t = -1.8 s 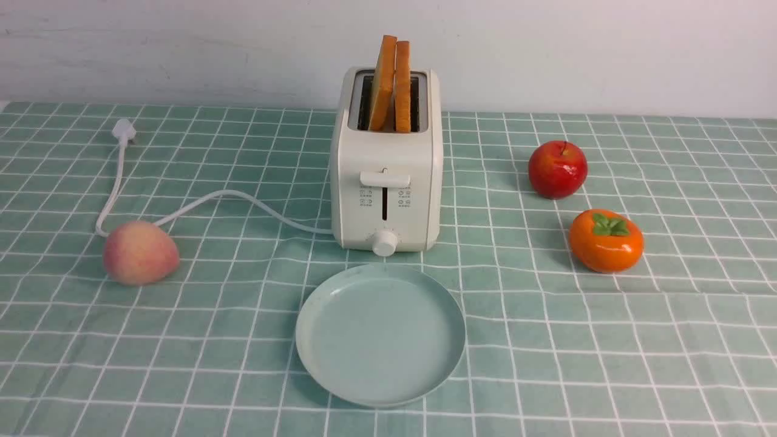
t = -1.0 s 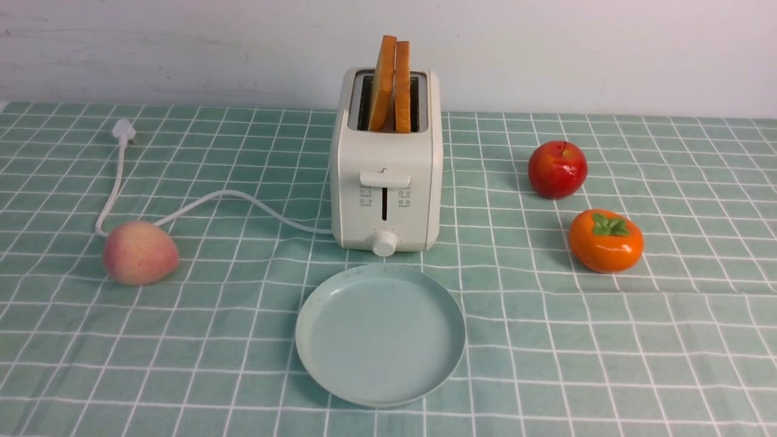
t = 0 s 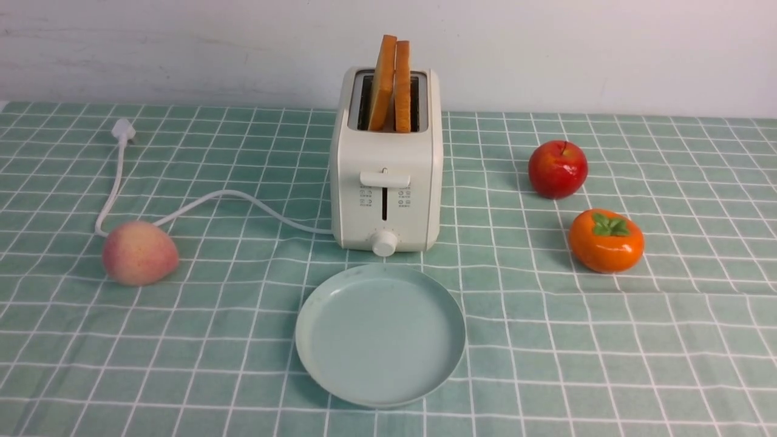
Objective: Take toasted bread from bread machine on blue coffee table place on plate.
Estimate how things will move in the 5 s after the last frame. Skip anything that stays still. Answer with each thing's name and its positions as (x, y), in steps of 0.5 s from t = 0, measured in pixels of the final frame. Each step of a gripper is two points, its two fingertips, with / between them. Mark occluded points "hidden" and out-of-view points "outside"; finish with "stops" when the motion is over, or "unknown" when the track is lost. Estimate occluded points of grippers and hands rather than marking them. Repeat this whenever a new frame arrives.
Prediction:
toasted bread slice: (384, 89) (384, 89) (384, 89) (384, 89) (384, 89) (361, 64) (332, 33) (303, 2) (325, 116) (345, 232) (358, 333)
toasted bread slice: (402, 91) (402, 91) (402, 91) (402, 91) (402, 91) (406, 91) (412, 91) stops
robot's left gripper: outside outside outside (94, 182)/(94, 182) (338, 108)/(338, 108) (366, 100)/(392, 102) (371, 81)/(376, 82) outside (351, 236)/(358, 235) (367, 273)/(378, 267) (272, 311)/(310, 309)
robot's right gripper: outside outside outside (775, 356)/outside (772, 356)/(776, 356) (767, 353)/(773, 353) (758, 344)/(765, 345) (746, 335)/(756, 337) (742, 340)/(753, 343) (735, 344)/(748, 347) (677, 186)/(708, 188)

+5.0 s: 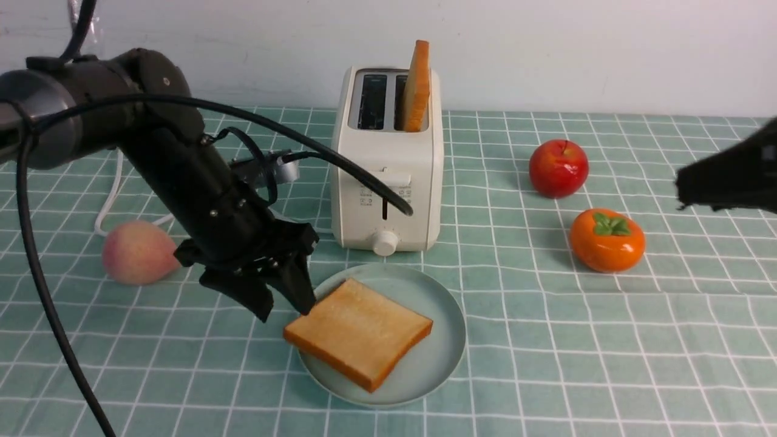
toasted bread slice: (418, 91) (418, 91) (420, 85) (429, 57) (438, 29) (362, 243) (371, 294) (381, 303) (387, 308) stops
robot's left gripper: (272, 311)/(310, 309) (198, 233)/(198, 233) (64, 354)/(64, 354) (43, 392)/(43, 392) (25, 307)/(26, 307) (29, 296)/(29, 296) (29, 302)/(29, 302) (29, 307)/(29, 307) (32, 320)/(32, 320) (35, 321)/(35, 321) outside
robot's right gripper: (677, 186)/(708, 188) (490, 116)/(538, 115) (410, 77)/(451, 84) (424, 66)/(431, 67) outside (403, 233)/(407, 236) (403, 294)/(420, 304) (529, 252)/(549, 254) outside outside outside

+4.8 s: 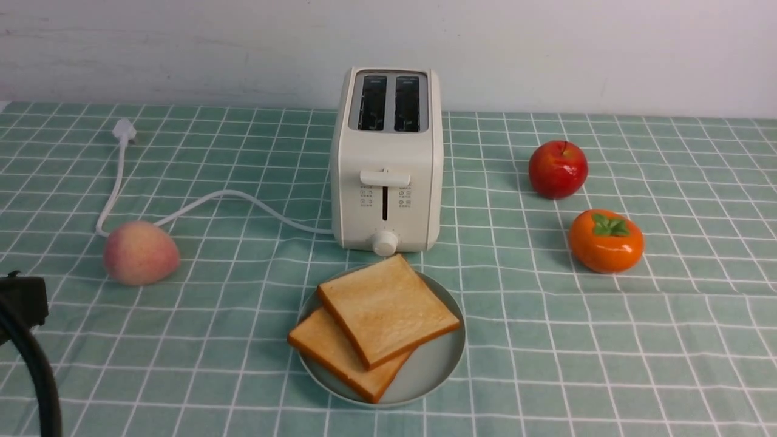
robot's left gripper: (33, 295)/(33, 295) outside outside outside outside stops

